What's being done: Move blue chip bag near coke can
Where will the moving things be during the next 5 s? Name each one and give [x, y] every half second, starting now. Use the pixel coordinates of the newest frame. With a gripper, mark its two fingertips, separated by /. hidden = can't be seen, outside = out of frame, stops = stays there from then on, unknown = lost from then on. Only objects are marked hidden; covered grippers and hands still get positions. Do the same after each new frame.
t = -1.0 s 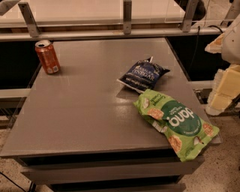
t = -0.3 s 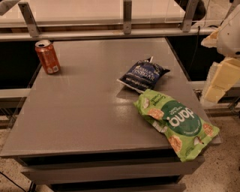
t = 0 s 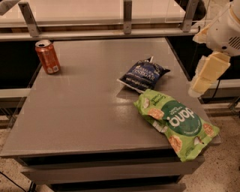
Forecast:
blue chip bag: [143, 75] [143, 75] [143, 75] [143, 75] [143, 75] [143, 75] [143, 75] [139, 74] [135, 72] [135, 71] [121, 66]
robot gripper: [193, 94]/[194, 39] [173, 89]/[179, 42] [165, 86]/[174, 41] [164, 85]/[173, 40] [157, 82]/[169, 40] [151, 80]/[167, 45] [147, 81]/[162, 55] [142, 81]/[154, 61] [140, 78]/[148, 63] [140, 78]/[148, 63] [127, 71]/[134, 57]

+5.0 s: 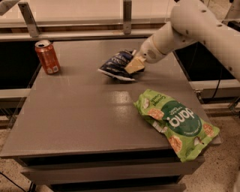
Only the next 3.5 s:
blue chip bag: [121, 66] [102, 57] [88, 55] [80, 57] [74, 59] [72, 64] [71, 66] [71, 66]
robot gripper: [127, 71]/[134, 57] [110, 62]/[117, 48] [96, 60]/[103, 46] [88, 62]/[94, 47] [82, 63]/[88, 48] [77, 66]/[82, 51] [76, 69]/[83, 48] [77, 72]/[86, 45]

